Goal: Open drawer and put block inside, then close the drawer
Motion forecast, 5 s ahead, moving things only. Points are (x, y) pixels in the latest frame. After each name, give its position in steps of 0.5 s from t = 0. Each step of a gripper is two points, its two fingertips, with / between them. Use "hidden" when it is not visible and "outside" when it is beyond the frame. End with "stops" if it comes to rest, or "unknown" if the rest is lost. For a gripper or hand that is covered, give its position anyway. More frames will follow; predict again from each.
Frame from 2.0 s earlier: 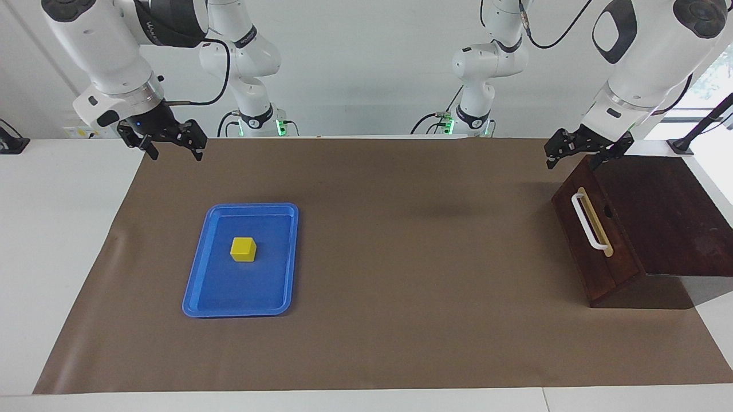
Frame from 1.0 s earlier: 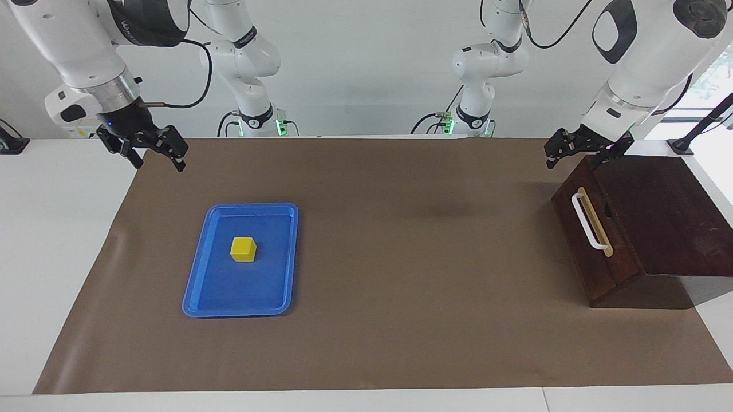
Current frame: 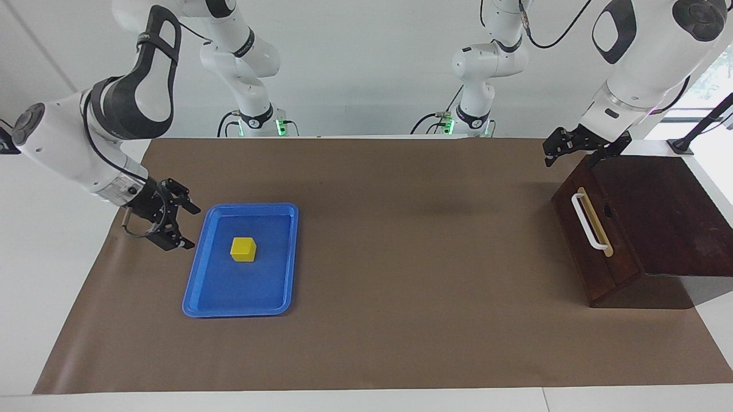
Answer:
yellow block: (243, 250) (243, 250) (243, 250) (243, 250) (243, 250) (243, 250) (243, 250) (244, 251) (246, 251) (253, 253) (319, 247)
wooden drawer with white handle: (637, 225) (637, 225) (637, 225) (637, 225) (637, 225) (635, 225) (612, 225) (591, 225) (585, 225) stops
robot's left gripper: (550, 164)/(589, 165) (551, 168)/(592, 167) (555, 204)/(596, 201) (553, 223)/(592, 220) (551, 226)/(589, 224) (549, 229)/(586, 227) (525, 233)/(561, 231) (499, 231)/(534, 229) (497, 230)/(532, 227) (505, 222)/(542, 217) (504, 203)/(535, 186)
robot's right gripper: (196, 214)/(191, 246) (208, 216)/(199, 247) (218, 228)/(210, 258) (226, 239)/(218, 267) (232, 239)/(225, 267) (239, 239)/(232, 267) (240, 241)/(234, 266) (243, 245)/(239, 262) (241, 247)/(238, 263) (250, 249)/(247, 266) (317, 241)/(316, 260)

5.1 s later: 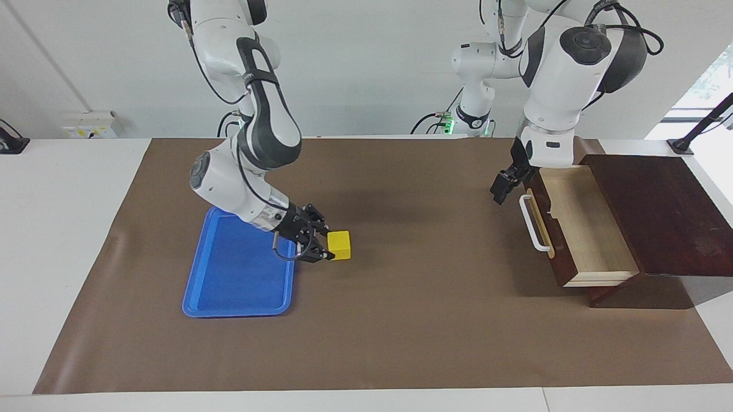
yellow block: (338, 245) (386, 232) (404, 228) (404, 228) (404, 229) (404, 229) (404, 228) (427, 224) (482, 214) (572, 198) (578, 201)
robot's left gripper: (500, 202)/(525, 183) (485, 218)/(482, 188) (434, 234)/(429, 204) (414, 233)/(409, 204) (414, 244)/(406, 215) (413, 242)/(409, 225) (413, 242)/(408, 225) (420, 243)/(414, 226) (495, 228)/(488, 209) (583, 211)/(574, 193) (583, 214)/(575, 197)
robot's right gripper: (332, 239)/(331, 257) (380, 225)/(379, 243) (398, 221)/(398, 239) (398, 222)/(398, 240) (399, 222)/(399, 240) (399, 222)/(399, 240) (399, 222)/(399, 240) (389, 219)/(388, 248) (332, 213)/(332, 242) (232, 194)/(244, 215) (165, 176)/(201, 182)

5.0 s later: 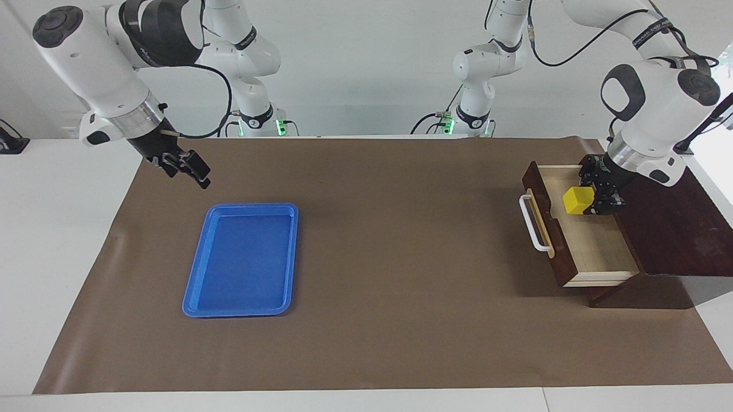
wooden drawer with white handle: (585, 225) (585, 225) (585, 225) (585, 225) (585, 225) (585, 225) (592, 225) (637, 225) stops
robot's left gripper: (583, 214)/(576, 197) (579, 222)/(570, 205) (580, 223)/(569, 206) (577, 223)/(561, 195) (541, 225)/(531, 196) (548, 227)/(538, 198) (579, 226)/(565, 197) (607, 222)/(593, 195) (597, 212)/(588, 183) (576, 178)/(590, 155) (560, 165)/(594, 155)
robot's right gripper: (167, 176)/(202, 182) (160, 178)/(199, 181) (165, 169)/(204, 169) (152, 178)/(194, 175) (151, 181)/(193, 178) (150, 173)/(191, 172) (153, 173)/(194, 171) (155, 173)/(196, 171) (161, 172)/(202, 172) stops

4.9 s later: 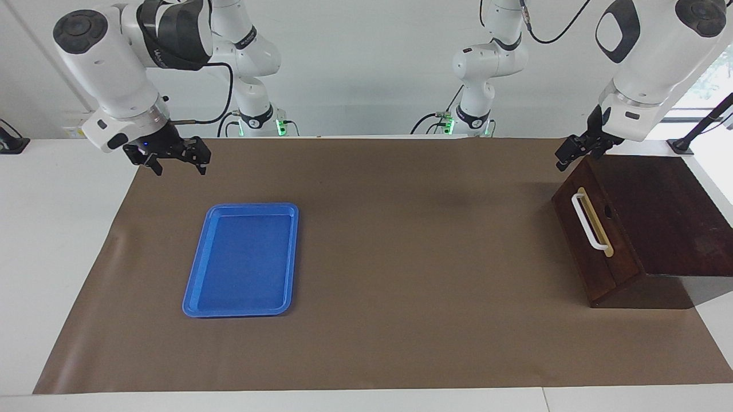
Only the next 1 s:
robot's left gripper: (562, 168)/(594, 157) (547, 159)/(583, 154) (548, 157)/(584, 156)

